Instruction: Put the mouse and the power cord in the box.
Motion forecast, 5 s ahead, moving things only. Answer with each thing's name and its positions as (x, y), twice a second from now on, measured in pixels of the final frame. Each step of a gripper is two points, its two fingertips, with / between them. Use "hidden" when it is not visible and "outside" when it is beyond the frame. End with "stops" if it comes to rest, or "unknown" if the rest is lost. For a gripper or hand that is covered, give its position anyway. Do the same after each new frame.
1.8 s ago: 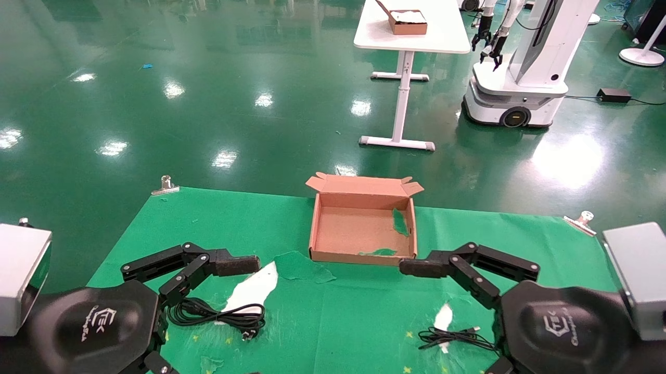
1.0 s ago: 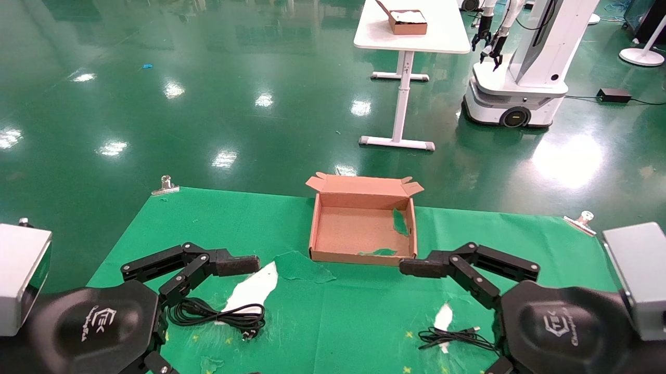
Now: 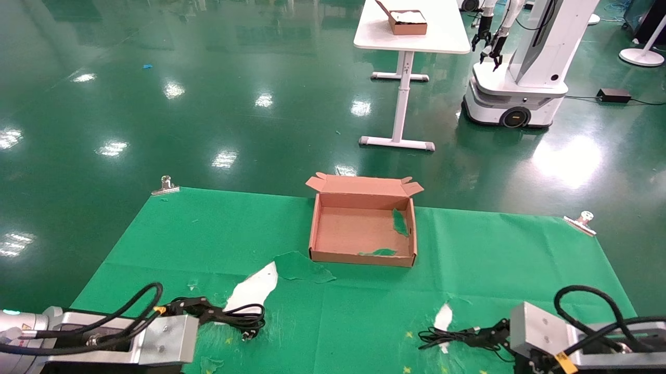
black bundled power cord: (216, 316) (216, 316) (217, 315) (219, 314) (219, 314) (219, 314) (219, 314) (219, 313) (220, 310) (223, 303) (223, 297)
robot's left gripper: outside/(232, 331) (214, 350)/(222, 305) (218, 320)/(225, 280) (215, 317)/(222, 278) (215, 318)/(220, 279) (215, 319)/(220, 280) (215, 319)/(220, 280) (215, 318)/(221, 281) (218, 314)/(221, 285) (220, 306)/(222, 294) (221, 302)/(222, 297)
robot's right gripper: outside/(468, 349) outside/(477, 360) outside/(490, 371) outside/(492, 370) outside/(493, 372) outside/(482, 330) (462, 356)/(465, 315) (461, 356)/(464, 316) (460, 352)/(462, 321) (459, 343)/(460, 329) (459, 339)/(459, 334)

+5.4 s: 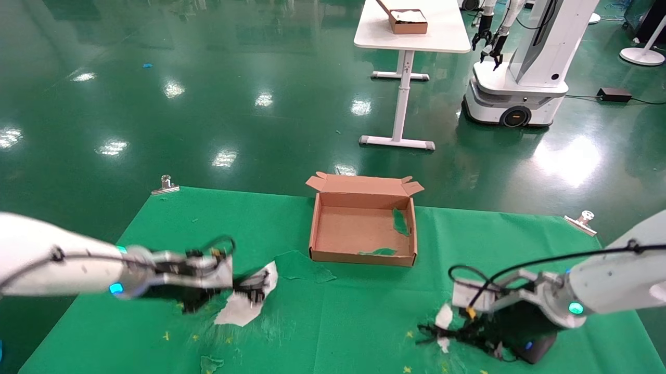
black bundled power cord: (223, 287) (298, 232) (364, 202) (361, 235) stops
black wired mouse: (516, 339) (524, 306) (523, 284) (511, 274) (444, 224) (363, 229) (349, 239) (357, 242) stops
robot's left gripper: (224, 286)/(224, 281) (288, 237)/(288, 232) (353, 204)/(354, 200) (349, 200)/(349, 192) (263, 180)/(260, 161) (232, 186)/(225, 155) (230, 189)/(222, 152) (231, 189)/(223, 152) (231, 189)/(223, 152) (239, 201)/(229, 165) (266, 233)/(251, 197)
robot's right gripper: (459, 324)/(460, 320) (482, 276)/(483, 272) (507, 250)/(508, 246) (501, 236)/(502, 232) (438, 187)/(439, 183) (357, 198)/(357, 195) (369, 227)/(369, 223) (367, 229)/(368, 219) (355, 254)/(362, 230) (347, 272)/(362, 236) (356, 283)/(374, 237)

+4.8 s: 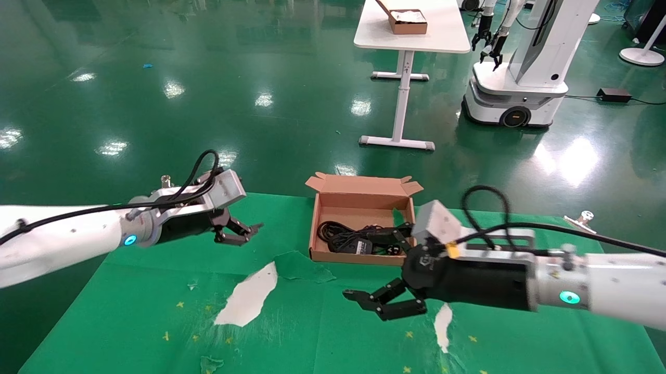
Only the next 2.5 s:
robot's left gripper: (257, 224)/(243, 188) (280, 247)/(262, 210) (285, 273)/(268, 225) (262, 343)/(256, 263) outside/(246, 288) outside/(249, 281)
robot's right gripper: (351, 279)/(369, 237) (374, 302)/(389, 243) (405, 355)/(411, 267) stops

